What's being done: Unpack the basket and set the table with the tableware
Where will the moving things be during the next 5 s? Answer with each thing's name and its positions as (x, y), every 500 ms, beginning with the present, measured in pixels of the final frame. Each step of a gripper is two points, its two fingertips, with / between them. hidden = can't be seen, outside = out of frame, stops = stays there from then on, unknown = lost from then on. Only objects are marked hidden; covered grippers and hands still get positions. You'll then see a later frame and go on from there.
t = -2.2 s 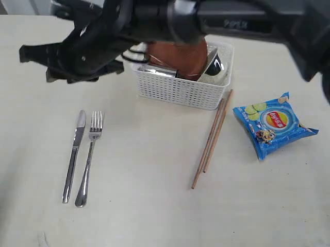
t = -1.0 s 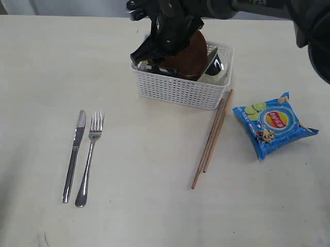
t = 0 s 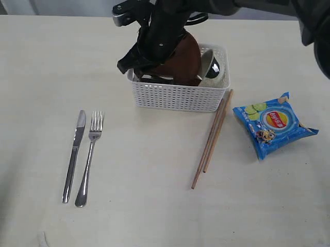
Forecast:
white plastic basket: (178, 77) (178, 77) (179, 78) (178, 81) (177, 84) stops
brown round plate: (172, 58) (172, 59) (173, 59) (172, 62) (172, 65) (172, 67) (172, 67) (172, 67) (172, 67) (172, 67) (169, 67)
steel cup: (156, 82) (160, 83) (166, 85) (164, 88) (162, 91) (160, 93) (160, 93) (160, 93) (160, 93) (160, 93) (158, 90)
white ceramic bowl: (210, 72) (210, 72) (211, 73) (209, 79) (207, 85) (206, 89) (206, 89) (206, 89) (206, 89) (206, 89) (205, 78)
red-brown wooden spoon: (173, 72) (173, 72) (174, 74) (185, 56) (196, 38) (218, 43) (255, 84) (246, 114) (224, 126) stops
robot's right gripper: (136, 75)/(152, 66) (141, 74)/(156, 65) (145, 79)/(155, 73) (150, 60)/(154, 57) (145, 8)/(151, 6) outside (253, 56)/(258, 57) (240, 84)/(249, 86) (225, 57)/(249, 58) (202, 76)/(228, 76) (210, 85)/(218, 85)

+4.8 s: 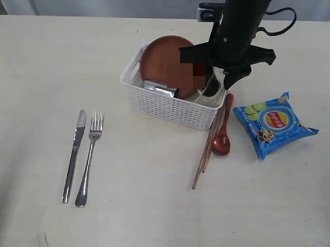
white plastic basket: (176, 86) (174, 83) (173, 82) (173, 82) (173, 82) (173, 82) (173, 82) (173, 82) (171, 72) (169, 65) (167, 60)
brown round plate: (172, 67) (165, 67) (163, 65) (164, 65) (165, 65) (165, 65) (165, 65) (165, 65) (161, 57) (157, 50) (154, 46)
steel cup: (160, 93) (153, 85) (151, 83) (151, 85) (150, 85) (150, 85) (150, 85) (150, 85) (153, 79) (153, 73) (151, 67)
white ceramic bowl: (206, 89) (204, 61) (200, 31) (185, 50) (161, 102) (150, 130) (146, 143) (142, 155) stops
robot's right gripper: (202, 87)/(224, 87) (221, 68)/(224, 67) (224, 22)/(227, 22) outside (187, 49)/(190, 49) (166, 153)/(168, 152) (159, 152)/(173, 151) (185, 119)/(203, 114) (186, 97)/(186, 97) (164, 75)/(164, 75) (155, 31)/(173, 35)

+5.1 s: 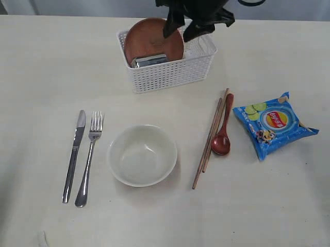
brown round plate: (154, 45) (153, 45) (152, 45) (152, 47) (153, 52) (155, 58) stops
steel cup: (150, 66) (148, 65) (145, 65) (145, 63) (152, 50) (137, 36) (103, 58) (101, 74) (95, 78) (92, 79) (91, 79)
robot's right gripper: (162, 37)/(182, 42) (154, 52)/(171, 59) (145, 53)/(160, 60) (127, 59)/(141, 66) (135, 57)/(137, 58) (125, 21)/(128, 21) (72, 63)/(74, 62) (88, 77)/(90, 76) (77, 88)/(93, 78) (78, 62)/(96, 51) (115, 38)/(136, 30)

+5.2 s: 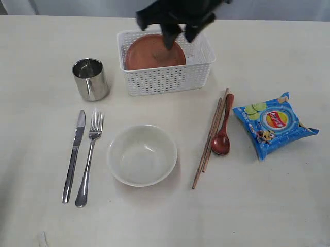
red-brown wooden spoon: (224, 126) (224, 126) (224, 126) (226, 126) (233, 122) (217, 107) (156, 107) (128, 128) (132, 140) stops
robot's right gripper: (171, 46)/(193, 39) (228, 110)/(250, 109) (213, 124)/(232, 124) (217, 126)/(236, 126) (229, 126)/(233, 126) (225, 98)/(229, 98) (138, 104)/(142, 102) (124, 123)/(128, 122) (114, 132)/(137, 120) (136, 111)/(160, 103) (201, 128)/(223, 125)

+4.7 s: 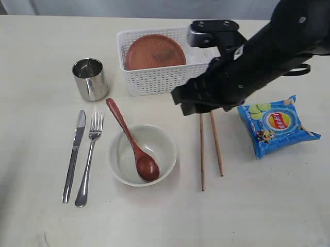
wooden chopstick: (202, 143) (202, 143) (177, 136) (151, 129) (125, 122) stops
wooden chopstick: (214, 131) (214, 131) (196, 130) (179, 128) (161, 127) (150, 136) (139, 146) stops
robot's right gripper: (181, 112)/(205, 107) (203, 135)/(225, 131) (217, 136)/(219, 136) (223, 130)/(225, 129) (162, 133)/(165, 132) (137, 149)/(140, 149) (128, 147)/(147, 149) (124, 128)/(148, 127) (191, 73)/(191, 73) (305, 50)/(305, 50) (288, 87)/(288, 87)

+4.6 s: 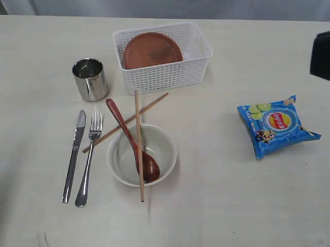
white ceramic bowl: (142, 155) (142, 155) (142, 155) (142, 155) (142, 155) (142, 155) (142, 155) (142, 155) (148, 155) (164, 155) (175, 155)
red-brown wooden spoon: (133, 142) (133, 142) (133, 142) (133, 142) (133, 142) (133, 142) (133, 142) (133, 142) (139, 142) (154, 142) (166, 141)
wooden chopstick: (139, 146) (139, 146) (139, 146) (139, 146) (139, 146) (139, 146) (139, 146) (139, 146) (145, 146) (160, 146) (172, 145)
robot's left gripper: outside outside (31, 100)/(31, 100) (81, 136)/(94, 139) (80, 149)/(83, 150) (99, 97)/(104, 100) (100, 141)/(100, 141) (106, 142)/(106, 142) (110, 161)/(110, 161) (131, 152)/(131, 152) (139, 147)/(139, 147)
robot's right gripper: (308, 55)/(308, 55) (287, 85)/(287, 85) (287, 75)/(287, 75) (287, 75)/(287, 75) (287, 77)/(287, 77) (287, 78)/(287, 78) (288, 89)/(288, 89) (288, 88)/(288, 88) (289, 87)/(289, 87) (289, 91)/(289, 91) (289, 93)/(289, 93)

